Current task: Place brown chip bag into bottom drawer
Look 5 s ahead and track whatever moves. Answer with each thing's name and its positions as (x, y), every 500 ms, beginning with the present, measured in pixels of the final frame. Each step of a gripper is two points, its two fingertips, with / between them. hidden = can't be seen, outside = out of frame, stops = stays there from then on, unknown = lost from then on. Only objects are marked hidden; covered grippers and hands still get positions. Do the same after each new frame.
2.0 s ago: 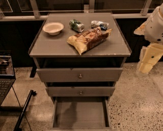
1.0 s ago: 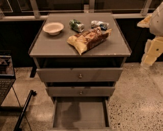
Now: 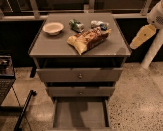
robot gripper: (132, 47)/(133, 46) (128, 47)/(129, 45) (124, 46)/(125, 44) (117, 42)/(118, 41) (103, 32)/(104, 31) (91, 29)/(92, 28) (86, 27)/(88, 27) (85, 31)/(86, 30) (82, 35)/(83, 33) (81, 40)/(82, 34) (81, 47)/(81, 33)

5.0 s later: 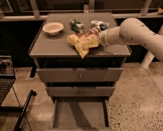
brown chip bag: (87, 41) (86, 40) (86, 40) (86, 39) (87, 38) (88, 38) (91, 38) (94, 42) (94, 47) (92, 50) (88, 58)
robot gripper: (81, 47)/(81, 33) (82, 46)/(83, 36) (83, 45)/(84, 39) (84, 43)/(85, 40) (86, 41)/(87, 38) (87, 39)/(88, 37) (92, 37)/(93, 36) (95, 40)/(96, 38) (96, 44)/(96, 42) (94, 46)/(94, 44) (89, 54)/(90, 52)

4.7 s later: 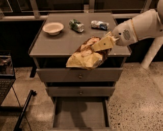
brown chip bag: (90, 52) (87, 60) (87, 70) (89, 80) (90, 90) (91, 100) (90, 111) (86, 118) (83, 121) (82, 122) (84, 122)
robot gripper: (92, 48)/(92, 46) (87, 57)/(88, 55) (86, 66)/(87, 64) (85, 77)/(87, 75) (85, 88)/(87, 86) (88, 97)/(90, 95) (89, 106)/(91, 104) (86, 115)/(88, 113) (84, 117)/(85, 116) (83, 118)/(84, 116) (84, 118)/(86, 116)

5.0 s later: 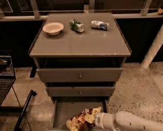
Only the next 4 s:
brown chip bag: (84, 122) (87, 120) (90, 118) (91, 118) (91, 118) (91, 119) stops
robot gripper: (84, 118)/(86, 116) (88, 117)/(90, 115) (92, 115)/(94, 114) (92, 115)/(94, 114) (92, 115)/(94, 114) (92, 116)/(94, 114) (92, 116)/(93, 116) (91, 114)/(92, 118) (88, 111)/(89, 121)

